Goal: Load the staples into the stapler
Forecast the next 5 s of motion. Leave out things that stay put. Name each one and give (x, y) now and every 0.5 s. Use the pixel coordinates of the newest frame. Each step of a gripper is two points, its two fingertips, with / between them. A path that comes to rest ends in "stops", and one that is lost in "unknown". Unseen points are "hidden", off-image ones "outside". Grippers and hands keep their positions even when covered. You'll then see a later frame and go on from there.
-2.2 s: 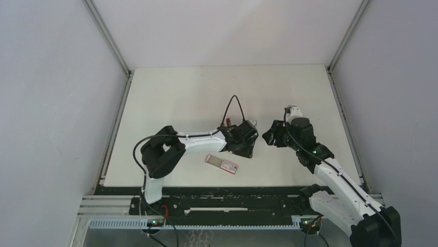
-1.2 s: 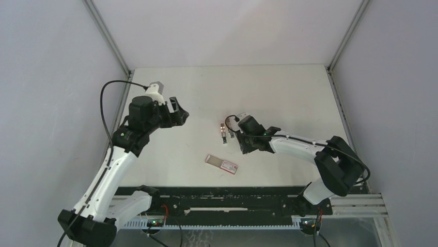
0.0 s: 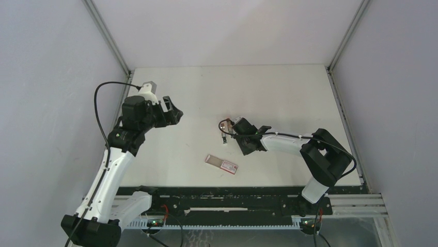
robot's right gripper: (244, 151)/(246, 150) (237, 145)/(238, 144) (222, 139)/(223, 139) (222, 137)/(223, 136) (223, 136)/(224, 136) stops

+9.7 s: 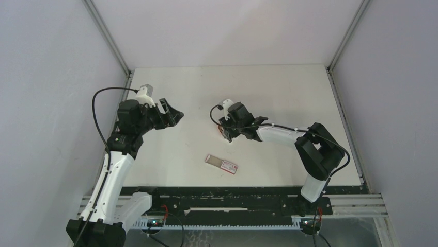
robot's left gripper: (169, 116)/(182, 114) (170, 116)/(183, 113) (170, 116)/(183, 113) (170, 115)/(183, 113) (170, 115)/(183, 113) (170, 115)/(183, 113) (197, 125)/(208, 124) (211, 125)/(219, 125) (216, 123)/(222, 123) (220, 125)/(223, 126) (222, 127)/(224, 128)
robot's right gripper: (226, 132)/(231, 129) (226, 132)/(232, 129) (226, 134)/(232, 130) (227, 134)/(232, 131) (229, 136)/(234, 133) (231, 134)/(238, 130) (249, 134)/(257, 131) (246, 138)/(253, 135) stops

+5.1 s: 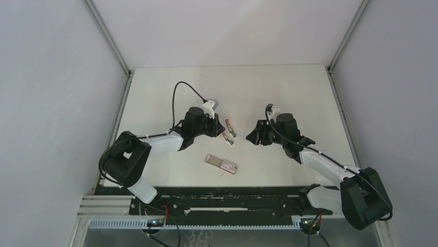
pink mini stapler: (227, 137) (225, 139) (224, 142) (225, 143) hidden (225, 146) (225, 146) (225, 147) (225, 147) hidden hidden
robot's left gripper: (222, 128)/(224, 128) (222, 132)/(224, 133) (222, 134)/(224, 135) (221, 135)/(223, 137) (224, 139)/(230, 142) (220, 134)/(233, 141) (224, 134)/(233, 144) (215, 141)/(225, 149) (217, 151)/(222, 154) (223, 151)/(227, 153) (232, 148)/(236, 149)
robot's right gripper: (246, 138)/(253, 137) (234, 147)/(239, 148) (229, 148)/(233, 149) (227, 146)/(231, 146) (227, 144)/(232, 145) (232, 142)/(239, 142) (246, 139)/(255, 138) (250, 142)/(258, 141) stops

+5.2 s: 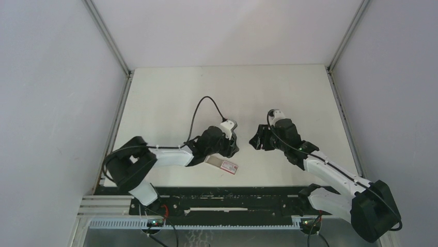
pink mini stapler: hidden hidden (229, 140) (229, 139) (230, 140) (230, 141) (231, 142) (233, 144) (234, 147) stops
robot's left gripper: (233, 145)/(239, 149) (222, 135)/(230, 144) (223, 137)/(231, 146) (225, 140)/(231, 146) (222, 142)/(229, 149) (223, 147)/(227, 151) (225, 149)/(228, 152) (230, 149)/(233, 153) stops
robot's right gripper: (250, 141)/(259, 141) (251, 143)/(260, 142) (251, 143)/(260, 142) (252, 144)/(261, 142) (252, 143)/(262, 142) (255, 141)/(265, 141) (251, 142)/(264, 143) (237, 147)/(248, 150) (231, 144)/(239, 147) (233, 142)/(236, 144) (233, 139)/(242, 142)

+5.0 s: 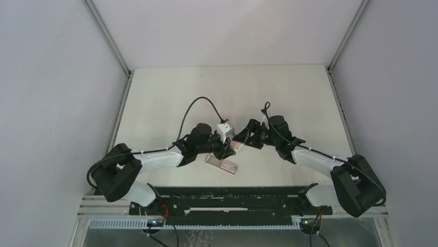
pink mini stapler: (237, 146) (238, 146) (242, 146) (266, 142) (274, 143) stops
robot's left gripper: (233, 149)/(235, 152) (234, 149)/(236, 153) (230, 145)/(236, 152) (200, 126)/(213, 129) (193, 131)/(205, 132) (197, 134)/(209, 134) (212, 118)/(223, 120) (218, 115)/(226, 117) (227, 118)/(231, 120) (229, 120)/(231, 121) (226, 128)/(229, 129)
robot's right gripper: (234, 138)/(242, 142) (236, 140)/(241, 142) (241, 140)/(244, 141) (269, 133)/(272, 134) (271, 135)/(281, 140) (282, 131)/(296, 140) (275, 134)/(288, 138) (271, 137)/(283, 140) stops

